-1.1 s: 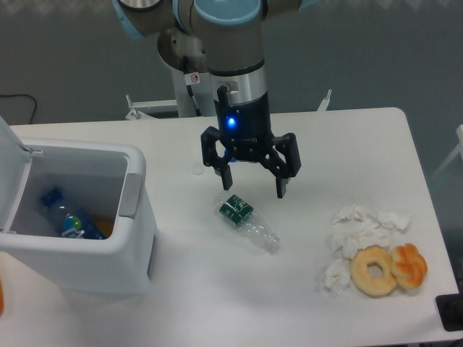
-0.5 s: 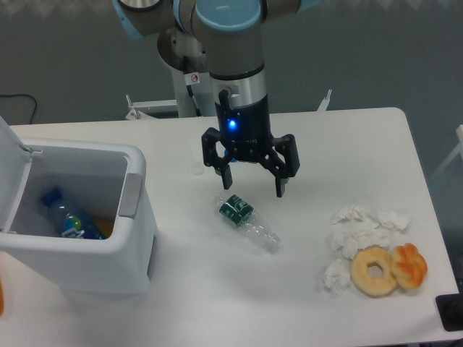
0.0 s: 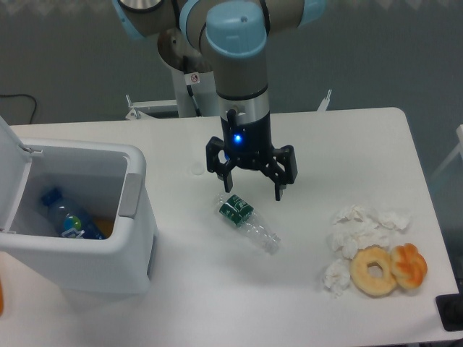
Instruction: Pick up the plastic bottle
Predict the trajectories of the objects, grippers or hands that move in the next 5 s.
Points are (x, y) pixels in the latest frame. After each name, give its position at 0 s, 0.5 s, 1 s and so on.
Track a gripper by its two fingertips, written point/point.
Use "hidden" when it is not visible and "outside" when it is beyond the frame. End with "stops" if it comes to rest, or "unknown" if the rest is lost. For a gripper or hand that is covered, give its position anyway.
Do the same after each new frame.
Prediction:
gripper: (278, 198)/(232, 190) (273, 202)/(228, 197) (292, 200)/(248, 210) (288, 213)/(251, 230) (287, 232)/(252, 249) (296, 232)/(263, 249) (288, 238)/(256, 255) (281, 243)/(253, 257) (274, 246)/(249, 257) (271, 245)/(246, 255) (269, 248)/(252, 255)

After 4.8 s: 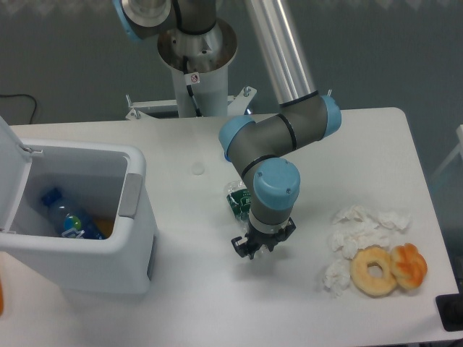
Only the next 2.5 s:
clear plastic bottle with green label: (245, 215) (246, 214) (246, 213) (260, 205) (276, 191) (296, 171)
gripper: (270, 247)/(250, 255) (266, 250)/(254, 254) (268, 252)/(259, 256) (265, 245)/(254, 246) (272, 237)/(259, 236) (278, 216)/(266, 213)

